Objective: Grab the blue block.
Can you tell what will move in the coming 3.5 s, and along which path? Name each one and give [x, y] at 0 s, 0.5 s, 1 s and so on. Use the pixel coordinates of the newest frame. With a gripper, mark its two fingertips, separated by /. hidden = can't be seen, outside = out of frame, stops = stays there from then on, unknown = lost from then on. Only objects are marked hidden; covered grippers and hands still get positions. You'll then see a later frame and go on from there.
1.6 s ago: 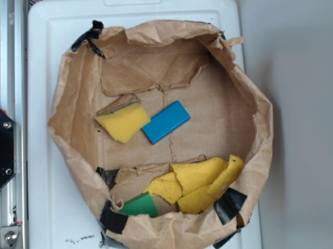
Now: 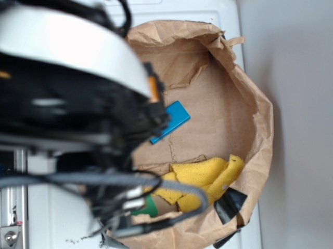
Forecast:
black robot gripper: [119, 189]/[110, 114] [150, 156]/[143, 98] [162, 143]/[155, 93] [168, 141]/[159, 93] [177, 144]/[166, 96] [185, 141]/[172, 98] [188, 138]/[174, 100] [182, 133]/[169, 105]

